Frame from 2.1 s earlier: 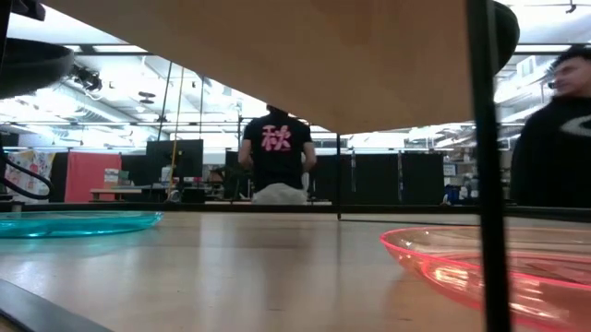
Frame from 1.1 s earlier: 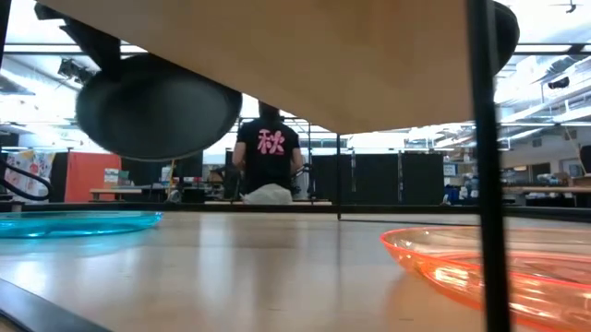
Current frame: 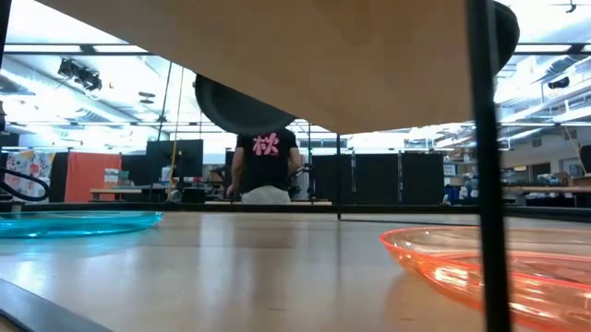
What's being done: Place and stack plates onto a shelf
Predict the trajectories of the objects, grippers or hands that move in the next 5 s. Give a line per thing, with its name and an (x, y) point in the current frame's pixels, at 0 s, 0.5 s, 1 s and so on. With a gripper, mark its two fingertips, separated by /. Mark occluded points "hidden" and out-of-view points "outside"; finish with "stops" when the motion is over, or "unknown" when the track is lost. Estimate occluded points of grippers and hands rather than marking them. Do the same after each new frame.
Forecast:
black plate: (251, 88) (265, 81) (271, 77) (272, 76) (275, 71) hidden hidden hidden hidden (457, 0) (464, 18)

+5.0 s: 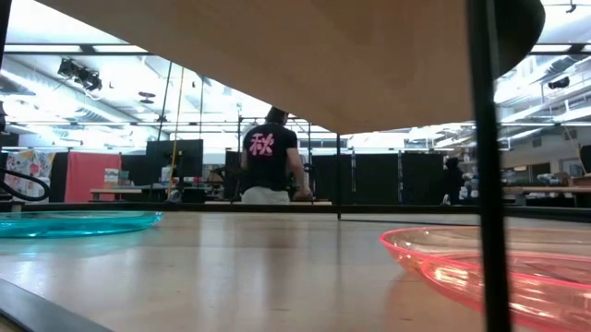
black plate: (464, 18) (464, 18) (464, 18) (464, 18) (464, 18) (464, 18) (462, 20) (439, 27) (425, 32) stops
black plate: (452, 39) (452, 39) (452, 39) (452, 39) (452, 39) (452, 39) (452, 39) (437, 40) (427, 41) stops
right gripper: outside outside outside outside outside outside (513, 35)/(522, 42) (488, 44)/(501, 55) outside outside outside

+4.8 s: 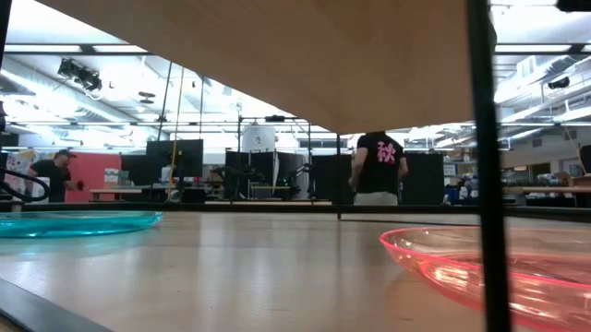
translucent pink plate: (528, 273) (528, 273) (528, 273) (528, 273) (528, 273) (528, 273) (528, 273) (532, 277) (547, 261) (565, 239) (584, 217)
right gripper: outside outside outside outside (589, 214)/(589, 212) (589, 230)/(589, 229) (589, 250)/(589, 252) (589, 256)/(589, 258) (589, 242)/(589, 245) (589, 225)/(589, 227) (589, 207)/(589, 210)

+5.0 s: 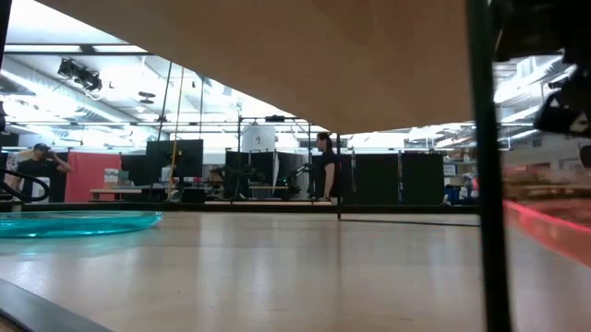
translucent pink plate: (584, 217) (582, 75) hidden hidden hidden hidden hidden hidden hidden hidden hidden

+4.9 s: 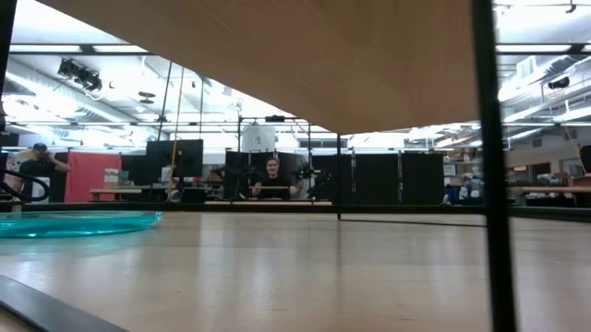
translucent teal plate: (68, 223) (68, 223) (68, 223) (68, 223) (68, 223) (68, 223) (68, 223) (68, 223) (69, 219) (71, 199) (79, 221)
left gripper: outside outside outside outside (179, 101)/(187, 97) (146, 138)/(152, 132) (97, 184)/(102, 177) (76, 207)/(82, 202) (73, 220)/(79, 216) (71, 224)/(75, 222) (80, 214)/(83, 212)

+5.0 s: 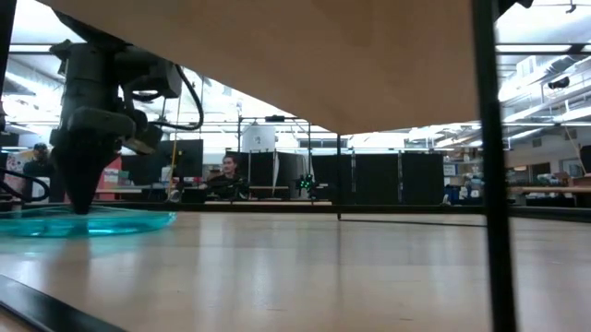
translucent teal plate: (79, 221) (61, 203) hidden hidden hidden hidden hidden hidden hidden hidden hidden
left gripper: (80, 214)/(83, 212) (68, 184)/(71, 187) outside outside outside outside outside outside outside outside outside

